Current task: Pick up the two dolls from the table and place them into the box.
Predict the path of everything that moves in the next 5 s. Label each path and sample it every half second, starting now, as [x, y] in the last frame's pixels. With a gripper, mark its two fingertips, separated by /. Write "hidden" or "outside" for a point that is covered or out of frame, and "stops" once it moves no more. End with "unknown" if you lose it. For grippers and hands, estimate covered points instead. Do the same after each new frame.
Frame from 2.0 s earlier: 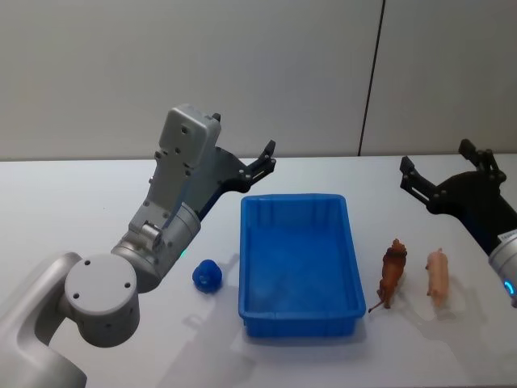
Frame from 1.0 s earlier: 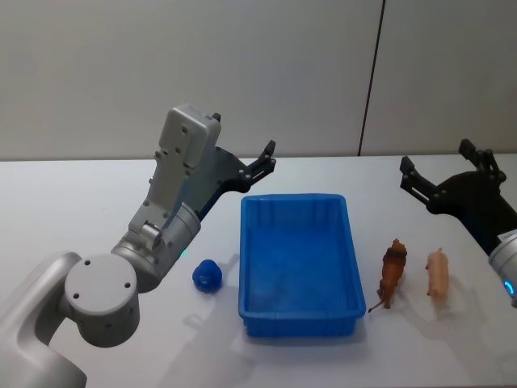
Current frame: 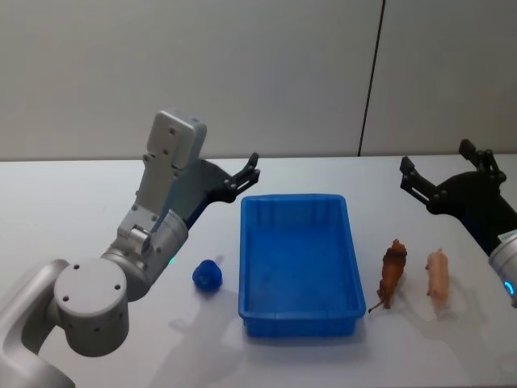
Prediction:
blue toy figure: [208, 276] [208, 276] [208, 276] [208, 276] [208, 276] [207, 276] [207, 275] [206, 275] [202, 270] [200, 254] [209, 210]
robot's left gripper: [198, 134]/[249, 157] [181, 165]/[230, 184] [178, 196]/[224, 213] [180, 218]/[223, 234] [179, 235]/[221, 252] [178, 250]/[219, 267] [179, 258]/[219, 275] [186, 263]/[213, 274] [191, 266]/[206, 272] [190, 247]/[201, 252] [200, 199]/[209, 203]

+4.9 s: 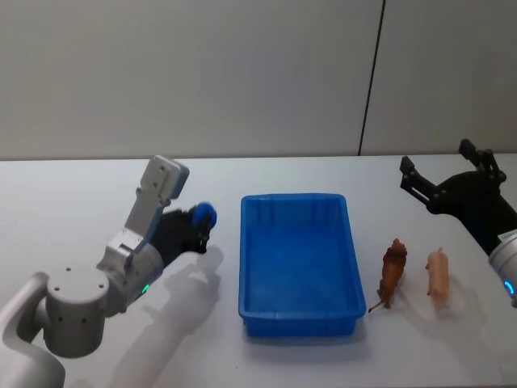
blue toy figure: [203, 218] [233, 178] [286, 222] [311, 244] [305, 237] [307, 236] [304, 236] stops
robot's left gripper: [195, 209]/[205, 213] [225, 171]/[234, 176] [264, 163]/[279, 175] [283, 166]/[312, 193] [257, 155]/[295, 186] [227, 146]/[268, 175] [217, 143]/[259, 172] stops
robot's right gripper: [407, 164]/[462, 147] [407, 164]/[462, 147] [407, 164]/[462, 147] [407, 164]/[462, 147] [407, 164]/[462, 147] [407, 164]/[462, 147] [415, 172]/[470, 158] [432, 200]/[486, 192] [438, 230]/[491, 227] [437, 252]/[489, 252] [435, 266]/[486, 268]

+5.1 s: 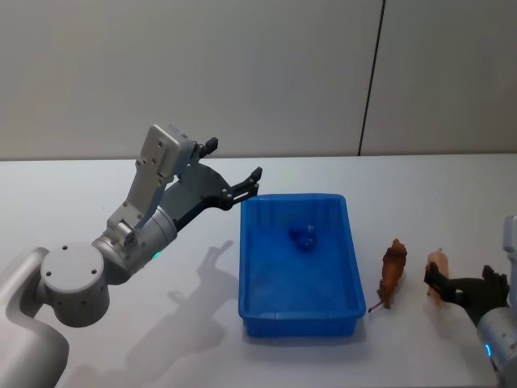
pink toy pig: [437, 276] [437, 276] [437, 276] [437, 276] [438, 264] [428, 235] [398, 206] [368, 176] [320, 211] [272, 247] [272, 247]
robot's right gripper: [434, 268]/[485, 270] [424, 274]/[473, 276] [418, 276]/[464, 278] [420, 280]/[446, 281] [426, 273]/[443, 274] [428, 235]/[446, 233] [403, 201]/[421, 196] [357, 188]/[374, 180] [300, 202]/[325, 184] [271, 223]/[305, 192] [291, 222]/[329, 195]

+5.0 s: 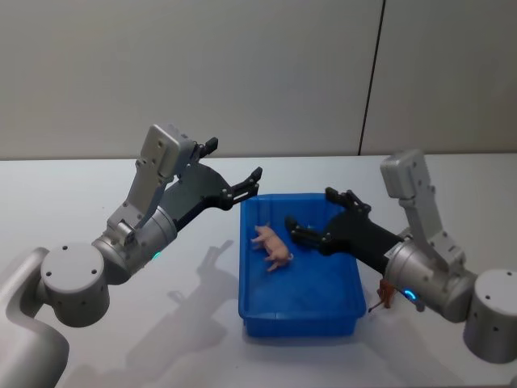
robot's right gripper: [291, 222]/[329, 195] [327, 224]/[371, 203] [364, 240]/[414, 225] [387, 259]/[438, 248] [392, 266]/[443, 259] [393, 264]/[443, 260] [383, 260]/[430, 258] [369, 264]/[414, 263] [364, 273]/[409, 272] [377, 271]/[408, 270] [386, 273]/[405, 273]

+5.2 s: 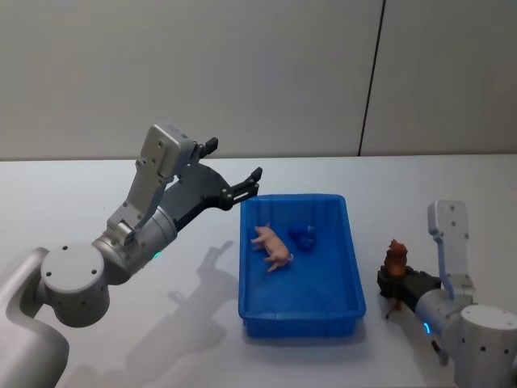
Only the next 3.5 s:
brown toy lion: [396, 273] [389, 248] [367, 212] [322, 242] [308, 286] [311, 291] stops
robot's right gripper: [386, 273]/[405, 273] [381, 247]/[400, 245] [358, 207]/[377, 203] [313, 184]/[335, 174] [268, 194]/[308, 169] [280, 182]/[324, 157] [304, 177]/[351, 153] [317, 176]/[366, 152]

